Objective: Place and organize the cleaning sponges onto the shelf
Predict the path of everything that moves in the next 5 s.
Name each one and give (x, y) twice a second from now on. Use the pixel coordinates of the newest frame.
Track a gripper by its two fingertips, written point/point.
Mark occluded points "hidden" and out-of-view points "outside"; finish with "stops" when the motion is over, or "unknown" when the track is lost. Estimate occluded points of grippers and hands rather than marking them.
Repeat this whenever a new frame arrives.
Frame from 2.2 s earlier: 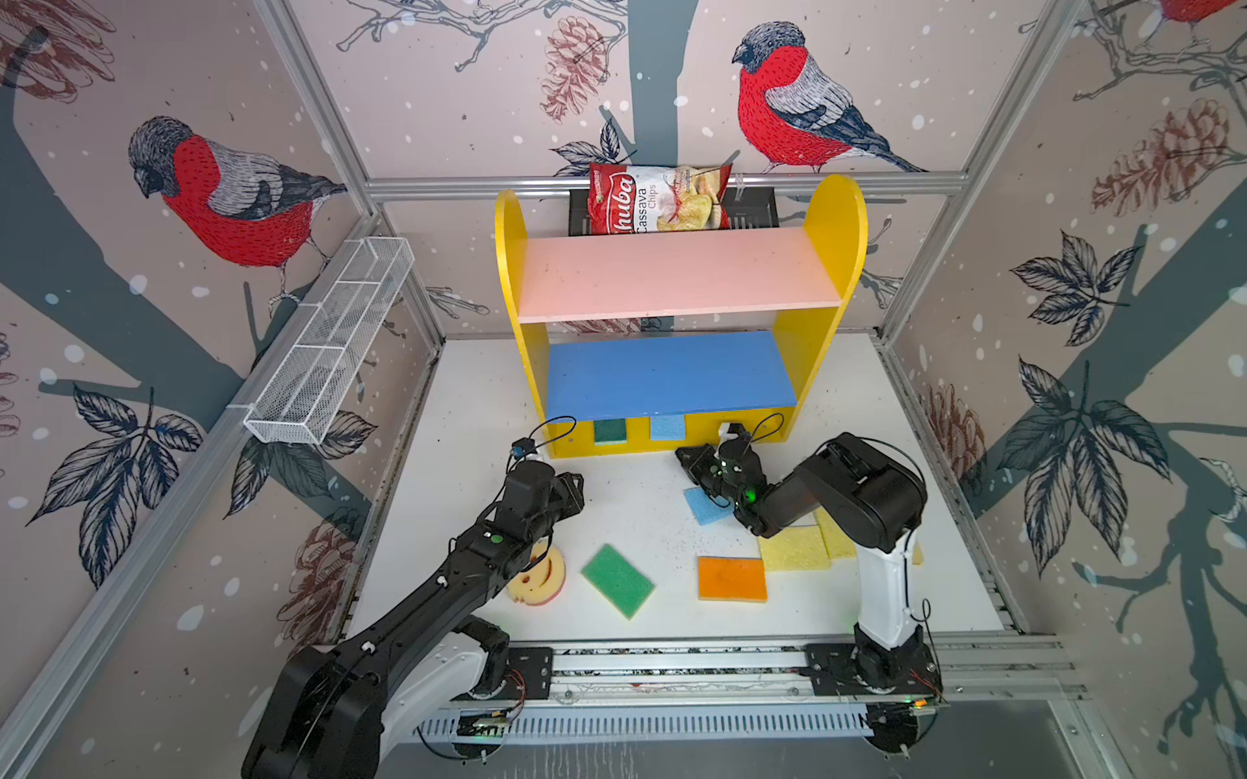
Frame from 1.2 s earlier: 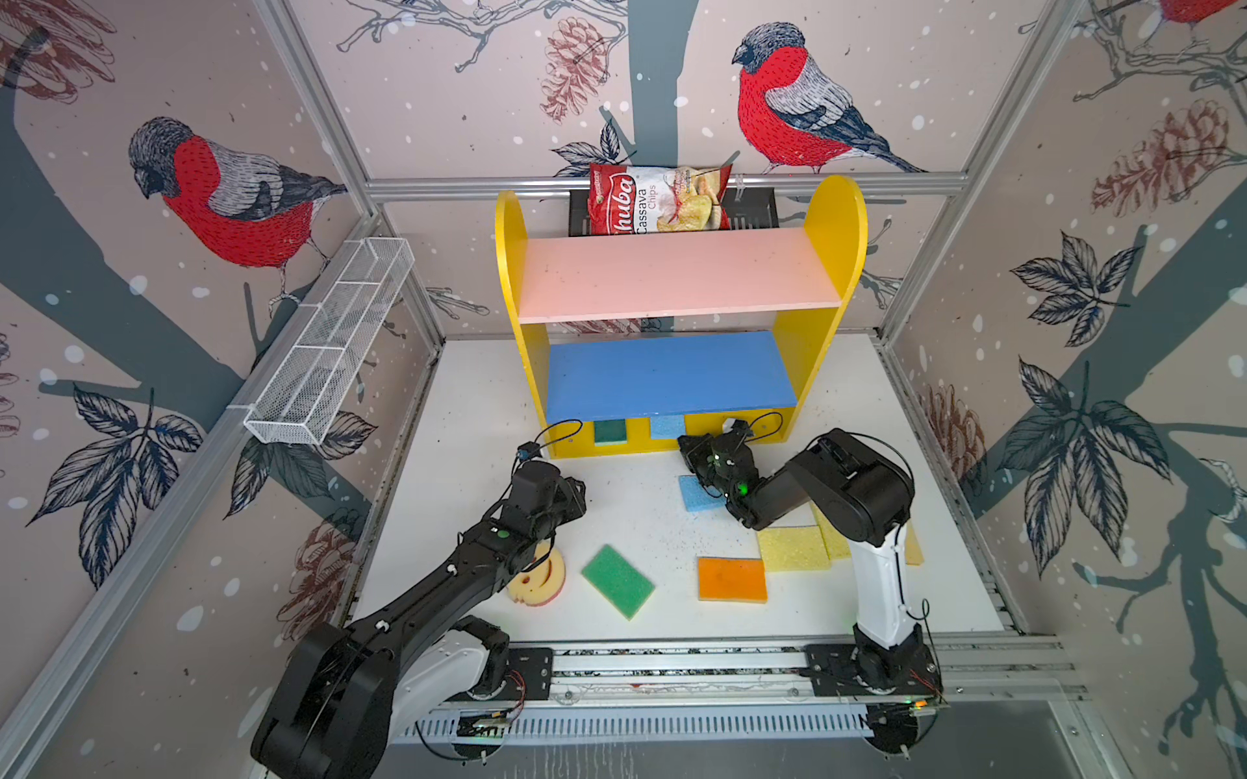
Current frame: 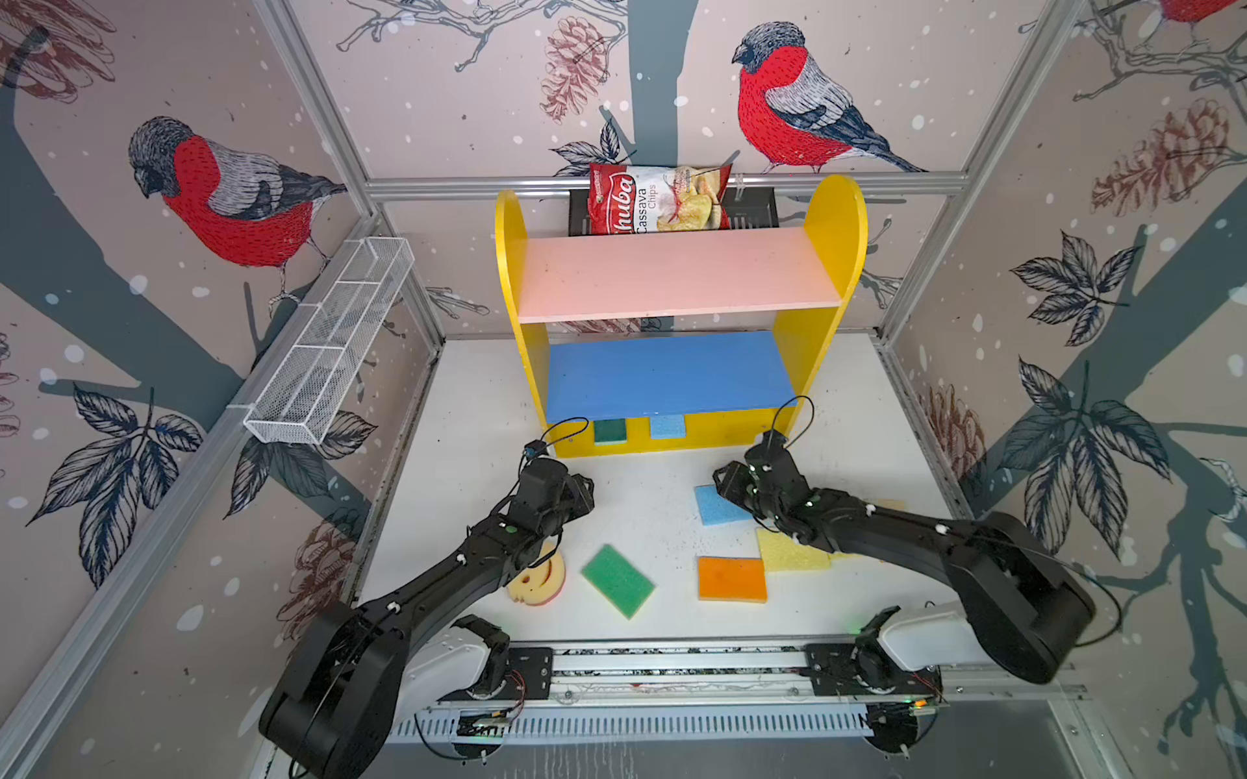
blue sponge: (727, 502) (724, 499) (710, 485) (694, 475) (697, 471) (682, 482) (677, 486) (677, 486) (677, 486) (687, 476) (711, 456)
robot's left gripper: (572, 492)/(592, 483) (583, 487)/(603, 479) (584, 482)/(604, 474) (581, 486)/(602, 478) (586, 487)/(607, 479) (600, 485)/(622, 478) (611, 492)/(632, 486) (645, 501)/(658, 499) (669, 502)/(676, 501) (670, 505)/(678, 504) (648, 480)/(673, 477)
robot's right gripper: (715, 474)/(732, 483) (724, 502)/(744, 519) (715, 477)/(738, 496) (704, 487)/(706, 488) (715, 479)/(716, 480) (695, 486)/(696, 486) (692, 480)/(716, 476) (689, 507)/(706, 507) (701, 497)/(706, 498) (695, 503)/(696, 503) (747, 466)/(748, 467)

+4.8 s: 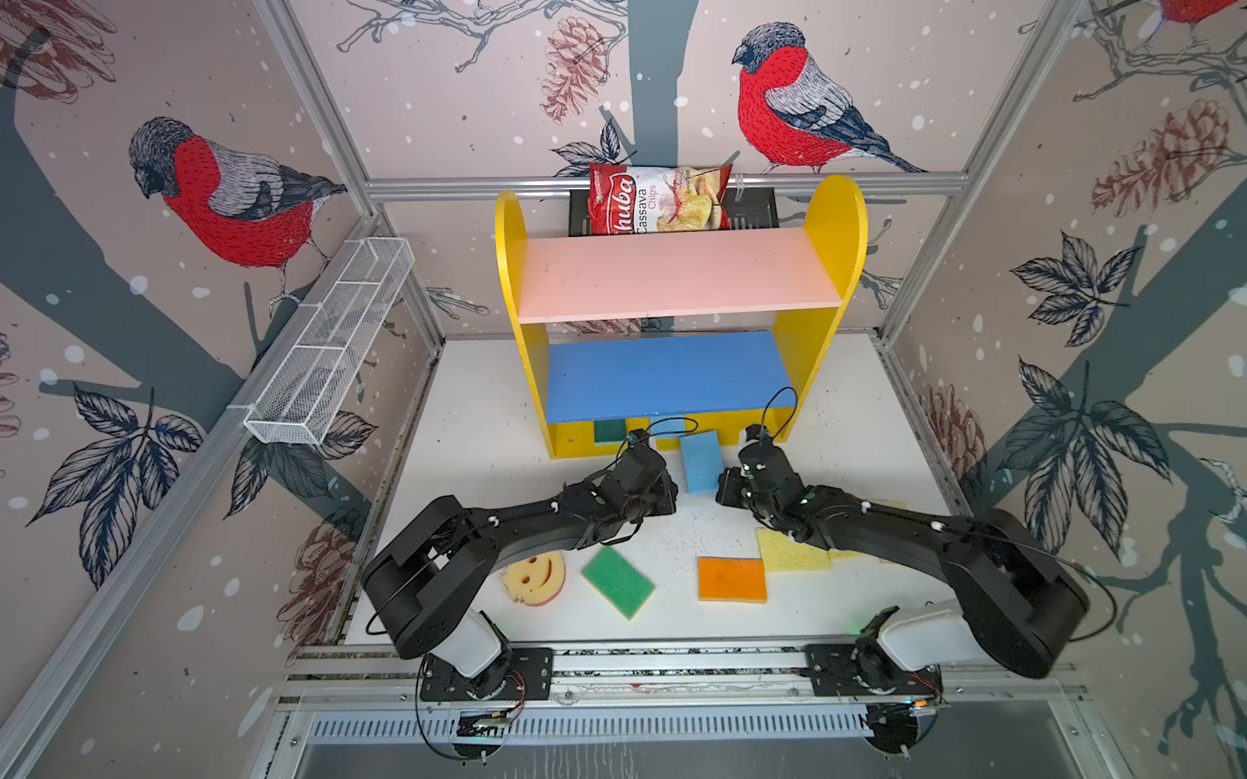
blue sponge: (701, 462) (725, 448) (733, 440) (732, 433) (731, 430) stops
robot's left gripper: (665, 490)/(677, 489) (612, 472)/(644, 466) (592, 480)/(626, 472) (590, 484)/(624, 476) (594, 489)/(627, 481) (599, 493)/(631, 486) (599, 495)/(631, 487) (599, 498)/(631, 491) stops
robot's right gripper: (720, 479)/(721, 479) (754, 464)/(755, 464) (748, 453)/(749, 453) (740, 453)/(751, 455) (754, 453)/(770, 458) (742, 484)/(743, 484) (742, 464)/(743, 465) (743, 454)/(744, 455) (738, 471)/(739, 471) (734, 452)/(734, 452) (728, 445)/(729, 445)

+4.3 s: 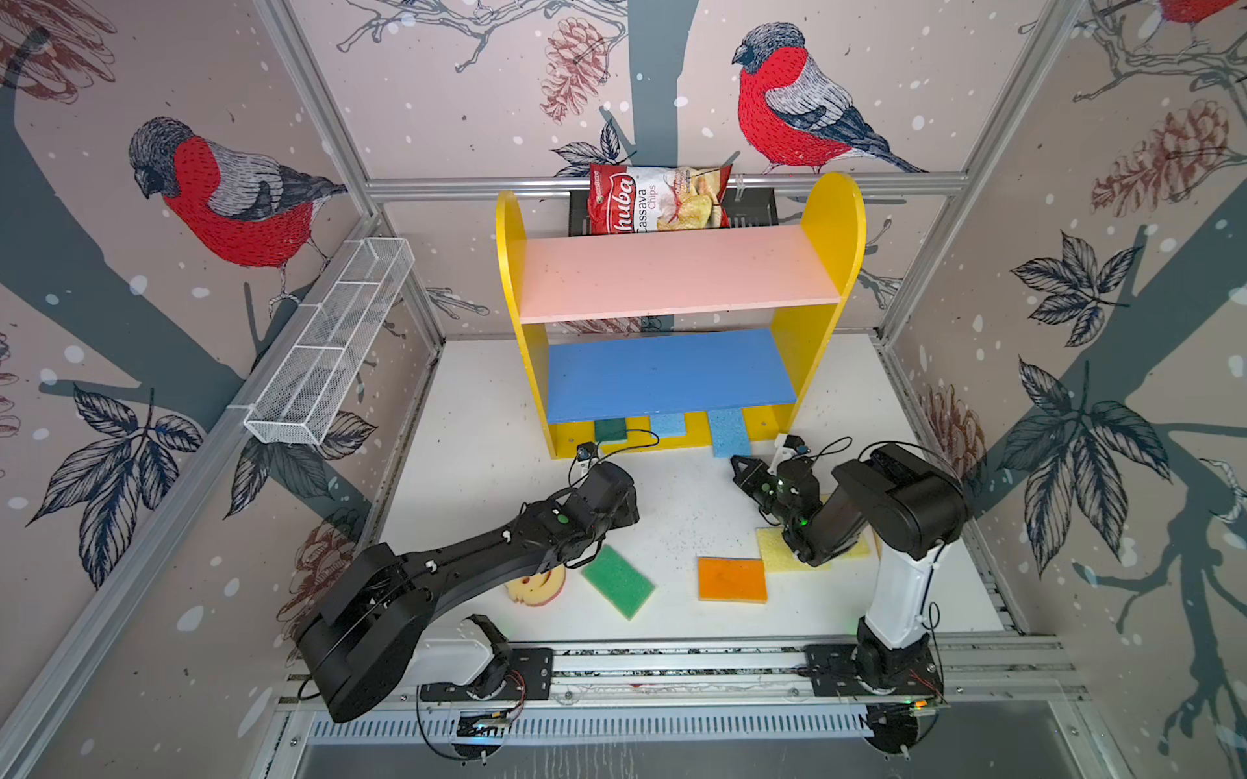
robot's right gripper: (734, 461)/(734, 462) (729, 447)/(729, 447) (730, 442)/(730, 443) (735, 441)/(735, 441) (741, 444)/(741, 445) (738, 442)/(738, 443) (735, 441)/(736, 442) (735, 438)/(736, 440) (735, 435)/(737, 439) (735, 434)/(737, 438) (741, 447)/(744, 451)

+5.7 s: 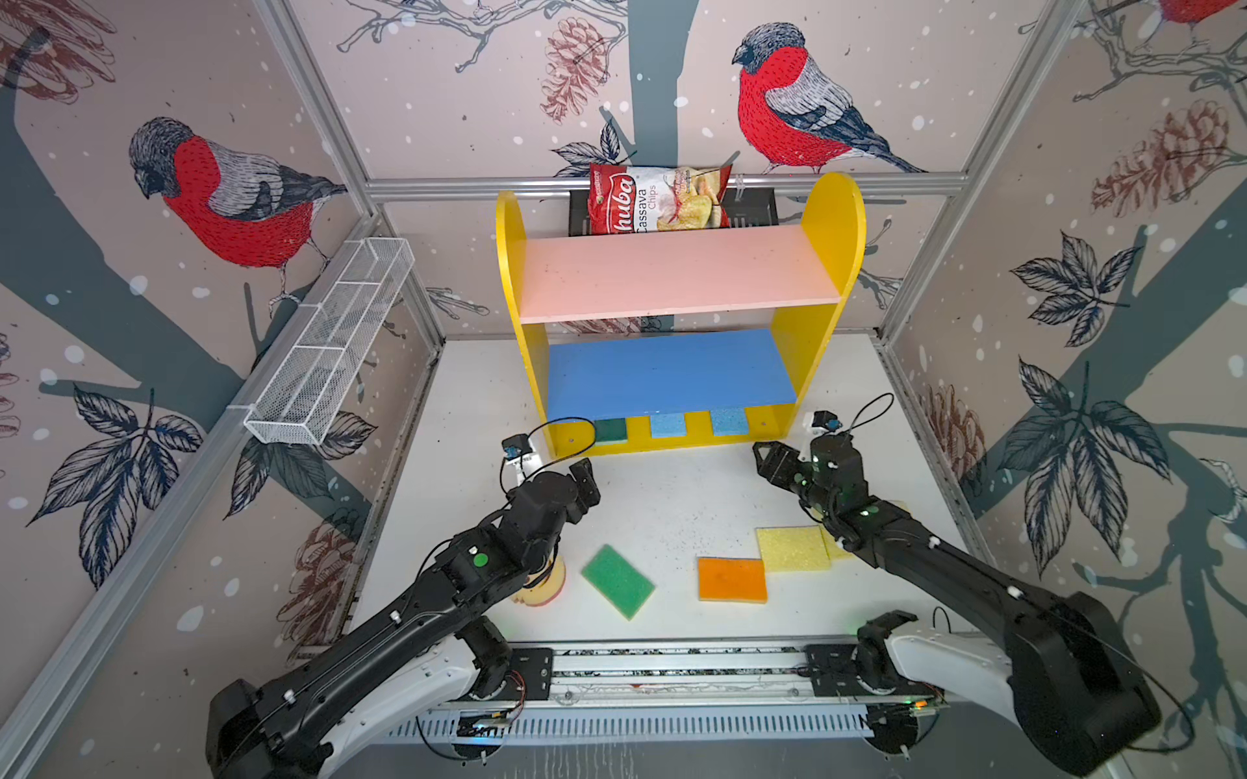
green sponge: (618, 580) (618, 580) (618, 580) (618, 580) (618, 580) (614, 579) (617, 539) (624, 484) (628, 469) (630, 457) (626, 453)
robot's left gripper: (545, 478)/(588, 462) (552, 524)/(597, 510) (559, 529)/(603, 516) (542, 516)/(584, 496) (537, 524)/(578, 500) (551, 501)/(594, 481) (538, 503)/(580, 481) (560, 495)/(598, 483) (622, 473)/(633, 472) (623, 461)/(624, 461) (621, 460)/(622, 460)
robot's right gripper: (755, 446)/(780, 456) (742, 483)/(767, 486) (663, 558)/(686, 536) (628, 575)/(648, 550) (618, 565)/(637, 541) (616, 574)/(623, 564) (628, 536)/(628, 535) (634, 464)/(635, 463) (641, 457)/(642, 457) (640, 465)/(666, 452) (643, 474)/(660, 460)

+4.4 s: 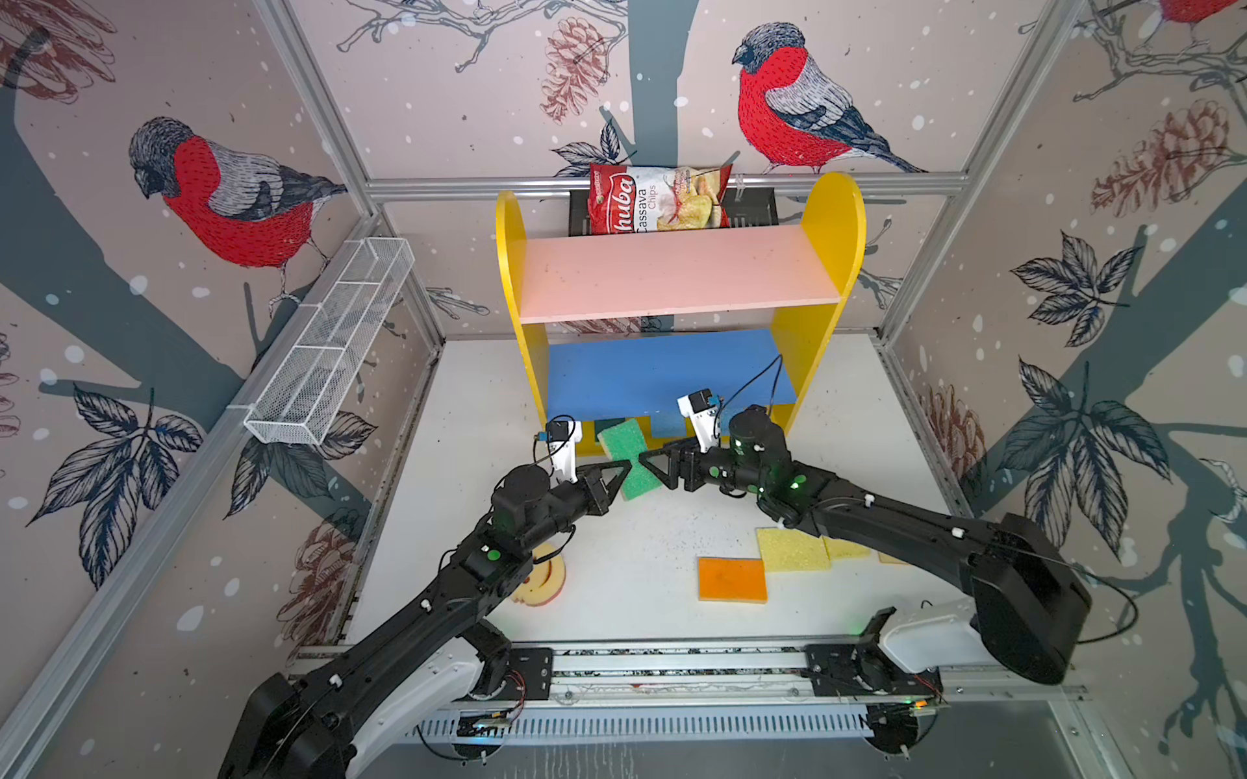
green sponge: (631, 458) (627, 453) (623, 449) (618, 438) (608, 398) (605, 386) stops
robot's left gripper: (628, 463)/(629, 463) (618, 460)/(620, 460) (624, 459)/(625, 458) (603, 457)/(624, 451) (534, 463)/(571, 447) (510, 484)/(550, 464) (510, 486)/(550, 465) (511, 486)/(551, 465) (513, 486)/(553, 465) (513, 486)/(553, 465) (584, 496)/(623, 493)
robot's right gripper: (640, 459)/(662, 449) (644, 475)/(662, 461) (639, 462)/(647, 457) (636, 445)/(636, 445) (626, 403)/(627, 403) (612, 389)/(613, 389) (614, 389)/(616, 389) (611, 385)/(621, 386) (609, 377)/(627, 379) (623, 400)/(632, 400) (719, 434)/(732, 436)

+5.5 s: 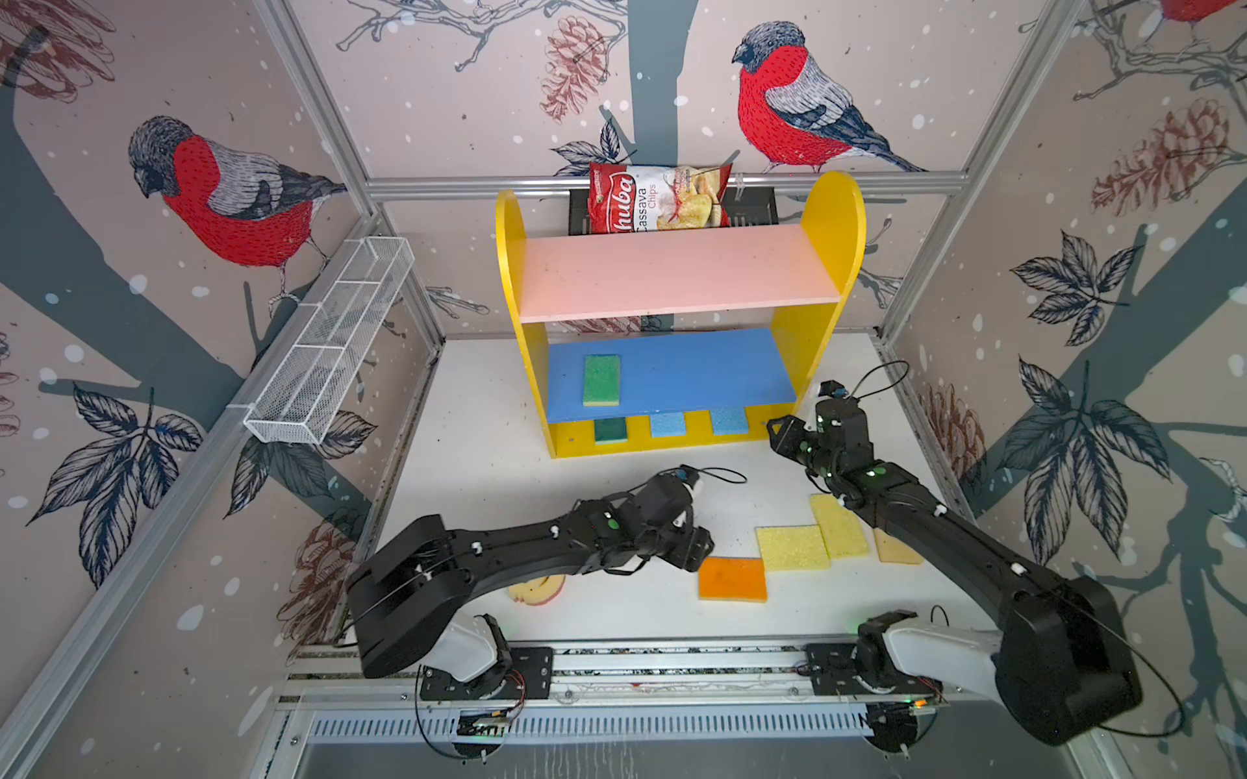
orange sponge: (733, 578) (733, 576) (731, 573) (688, 538) (658, 524) (638, 519) (636, 521) (633, 514) (622, 502) (615, 493) (609, 478)
robot's left gripper: (679, 532)/(712, 548) (704, 556)/(733, 577) (700, 560)/(721, 575) (668, 541)/(674, 543) (619, 523)/(624, 523) (612, 531)/(629, 529) (603, 529)/(628, 525) (591, 528)/(628, 517) (595, 512)/(624, 499) (613, 492)/(614, 491) (609, 475)/(610, 474)
robot's right gripper: (769, 424)/(783, 430) (764, 427)/(779, 435) (759, 425)/(774, 433) (758, 424)/(774, 432) (720, 443)/(738, 448) (664, 493)/(688, 494) (646, 505)/(661, 504) (643, 501)/(644, 501) (627, 486)/(627, 486) (624, 478)/(624, 477) (632, 491)/(640, 485)

